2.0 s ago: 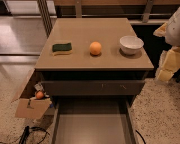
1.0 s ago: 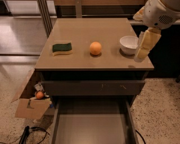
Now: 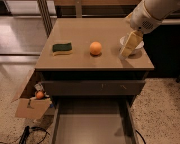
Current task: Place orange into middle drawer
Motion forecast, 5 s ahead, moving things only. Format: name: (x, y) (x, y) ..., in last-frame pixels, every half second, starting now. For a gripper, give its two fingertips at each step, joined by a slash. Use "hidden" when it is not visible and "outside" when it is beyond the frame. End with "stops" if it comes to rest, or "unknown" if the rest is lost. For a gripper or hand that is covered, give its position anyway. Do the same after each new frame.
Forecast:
orange: (96, 48) (96, 48) (96, 48) (96, 48) (96, 48) (96, 48) (95, 48) (95, 49) (94, 49) (97, 47) (104, 43)
robot gripper: (121, 58)/(124, 19) (109, 59)/(116, 26) (97, 60)/(108, 33) (92, 58)/(103, 35) (90, 58)/(100, 37) (89, 59)/(99, 39) (90, 55)/(94, 45) (90, 55)/(93, 46) (90, 55)/(93, 46) (93, 53)/(96, 43) (99, 50)/(102, 39)

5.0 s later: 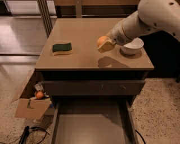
orange: (104, 43) (111, 54) (118, 64) (118, 72) (115, 81) (110, 90) (105, 99) (105, 106) (105, 108) (100, 112) (97, 114)
robot gripper: (99, 50)/(102, 39) (105, 61)/(110, 48) (111, 72)/(117, 57) (110, 79)/(117, 65) (107, 87)/(113, 74) (103, 96)/(109, 84) (99, 105)/(104, 94) (99, 111)/(104, 101) (99, 113)/(103, 104) (95, 116)/(99, 108) (92, 118)/(96, 110)

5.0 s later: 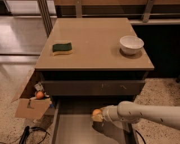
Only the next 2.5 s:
orange: (97, 114) (97, 116) (97, 118) stops
robot gripper: (92, 118)/(96, 110) (92, 120)/(96, 112) (92, 123)/(96, 114) (93, 124)/(96, 116) stops

